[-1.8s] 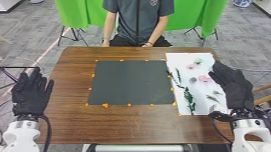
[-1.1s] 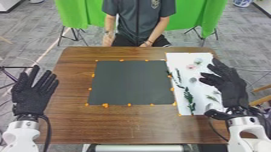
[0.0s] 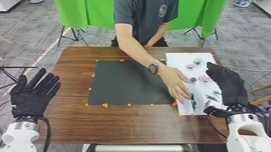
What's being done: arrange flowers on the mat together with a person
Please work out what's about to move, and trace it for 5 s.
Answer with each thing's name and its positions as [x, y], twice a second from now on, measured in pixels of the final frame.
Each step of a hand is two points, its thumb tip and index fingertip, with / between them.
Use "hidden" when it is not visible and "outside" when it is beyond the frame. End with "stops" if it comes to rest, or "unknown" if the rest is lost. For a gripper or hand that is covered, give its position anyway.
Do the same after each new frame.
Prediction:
leafy green sprig: [190, 100] [152, 96] [115, 92] [108, 91] stops
yellow-green branched sprig: [219, 100] [219, 100] [219, 100] [219, 100] [219, 100] [219, 100] [218, 100] [216, 97] [208, 90] [179, 74] [147, 74]
left robot hand: [59, 84]/[58, 77] [59, 84]/[57, 77] [59, 84]/[57, 78] [58, 85]/[56, 78] [58, 85]/[56, 78] [59, 85]/[57, 78] [59, 84]/[57, 77] [62, 85]/[60, 78] [65, 87]/[63, 80] [66, 89]/[65, 82] [70, 88]/[68, 81]
right robot hand: [207, 72]/[208, 64] [208, 74]/[209, 64] [210, 76]/[210, 63] [217, 79]/[227, 66] [220, 86]/[235, 74] [221, 94]/[233, 85] [221, 103]/[231, 97] [219, 101]/[228, 95] [211, 94]/[220, 88] [182, 78]/[190, 73] [150, 77]/[156, 70]
human hand on the left: [190, 81]/[191, 95] [151, 74]/[152, 87] [112, 66]/[112, 79] [110, 52]/[107, 58] [112, 46]/[108, 49] stops

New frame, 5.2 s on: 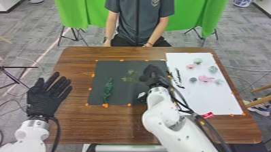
yellow-green branched sprig: [135, 77] [121, 90] [123, 90] [124, 90] [125, 90] [124, 91] [122, 93] [120, 94] stops
left robot hand: [71, 87]/[69, 80] [77, 84]/[76, 78] [76, 85]/[74, 79] [74, 86]/[73, 80] [73, 87]/[71, 80] [72, 87]/[70, 80] [72, 89]/[70, 82] [72, 90]/[70, 83] [72, 90]/[70, 83] [72, 90]/[70, 83] [63, 88]/[61, 81]
right robot hand: [140, 79]/[144, 72] [128, 92]/[131, 85] [130, 90]/[134, 84] [132, 89]/[137, 83] [132, 92]/[137, 85] [128, 98]/[133, 91] [126, 99]/[132, 92] [124, 98]/[130, 91] [128, 96]/[133, 90] [127, 98]/[133, 91] [154, 82]/[159, 76]

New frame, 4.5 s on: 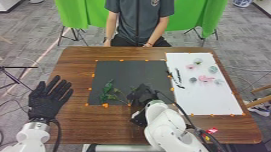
dark green forked sprig: [176, 79] [176, 79] [176, 79] [176, 79] [176, 79] [176, 79] [160, 86] [152, 90] stops
left robot hand: [72, 90]/[70, 83] [63, 88]/[61, 81] [55, 86]/[52, 79] [50, 85]/[46, 78] [49, 84]/[45, 77] [47, 84]/[43, 77] [48, 84]/[44, 77] [50, 84]/[46, 77] [51, 85]/[48, 78] [52, 86]/[49, 79] [53, 86]/[50, 80]
right robot hand: [127, 98]/[133, 91] [154, 82]/[159, 76] [181, 67]/[184, 61] [197, 60]/[199, 53] [197, 63]/[199, 57] [197, 67]/[200, 61] [196, 68]/[198, 62] [197, 69]/[197, 59] [196, 72]/[195, 60] [194, 76]/[191, 64] [192, 80]/[188, 69]
human hand on the left: [110, 46]/[107, 49] [110, 46]/[107, 49] [110, 46]/[107, 49] [120, 50]/[117, 53] [146, 60]/[143, 64] [171, 70]/[169, 76] [160, 78]/[158, 85] [152, 84]/[149, 92] [141, 76]/[138, 83] [124, 60]/[121, 64] [112, 46]/[108, 49]

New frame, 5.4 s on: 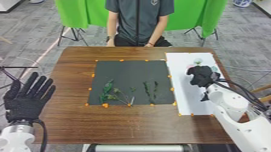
round grey-blue flower: hidden hidden hidden hidden hidden [88, 85] hidden [94, 96] stops
left robot hand: [54, 86]/[51, 79] [54, 86]/[52, 79] [55, 85]/[52, 79] [57, 86]/[55, 79] [59, 86]/[57, 79] [61, 86]/[59, 79] [64, 84]/[62, 78] [64, 84]/[62, 77] [62, 86]/[59, 79] [59, 88]/[56, 81] [55, 89]/[51, 82]
right robot hand: [191, 83]/[188, 73] [186, 81]/[183, 74] [181, 79]/[179, 75] [148, 81]/[146, 76] [115, 82]/[112, 77] [89, 84]/[84, 78] [91, 86]/[87, 80] [95, 92]/[93, 81] [118, 75]/[116, 64] [140, 59]/[139, 47] [180, 65]/[181, 58]

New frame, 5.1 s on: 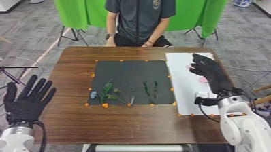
large pink flower: [206, 80] [206, 80] [206, 80] [186, 71] [136, 70] [108, 74] stops
left robot hand: [54, 89]/[50, 82] [53, 90]/[50, 83] [52, 90]/[48, 83] [52, 89]/[48, 82] [51, 90]/[47, 83] [50, 91]/[47, 84] [54, 90]/[50, 83] [57, 89]/[53, 82] [58, 89]/[55, 82] [61, 90]/[58, 83] [70, 88]/[67, 81]
right robot hand: [190, 70]/[192, 64] [202, 76]/[204, 70] [203, 77]/[206, 72] [206, 77]/[209, 65] [207, 76]/[209, 62] [209, 74]/[208, 61] [210, 74]/[210, 59] [214, 79]/[217, 63] [220, 85]/[223, 71] [214, 89]/[212, 79] [208, 88]/[207, 84]
human hand on the left: [115, 46]/[111, 49] [115, 46]/[111, 49] [173, 58]/[174, 65] [173, 62]/[173, 67] [135, 66]/[134, 71] [105, 61]/[100, 68] [112, 50]/[107, 54] [119, 45]/[115, 48] stops

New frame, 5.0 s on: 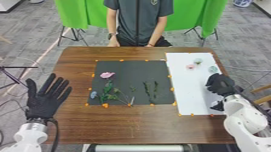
small pale blue flower: hidden hidden [112, 82] [108, 89] [108, 92] [111, 93] [112, 94] stops
left robot hand: [70, 88]/[67, 81] [70, 88]/[67, 81] [71, 89]/[68, 83] [74, 87]/[71, 81] [74, 88]/[71, 82] [75, 89]/[72, 83] [75, 89]/[72, 82] [73, 89]/[70, 82] [67, 90]/[64, 83] [64, 90]/[61, 83] [63, 90]/[60, 83]
right robot hand: [208, 88]/[207, 84] [174, 78]/[171, 75] [124, 82]/[120, 76] [109, 89]/[105, 83] [109, 92]/[105, 86] [112, 93]/[108, 86] [114, 93]/[108, 83] [123, 74]/[121, 61] [165, 68]/[164, 53] [188, 72]/[191, 64] [196, 72]/[201, 67]
human hand on the left: [119, 46]/[115, 48] [119, 46]/[115, 48] [119, 46]/[115, 48] [119, 46]/[115, 48] [119, 46]/[115, 48] [119, 46]/[115, 48] [119, 46]/[115, 48] [119, 46]/[115, 48] [119, 46]/[115, 48] [120, 46]/[116, 48] [155, 46]/[154, 50]

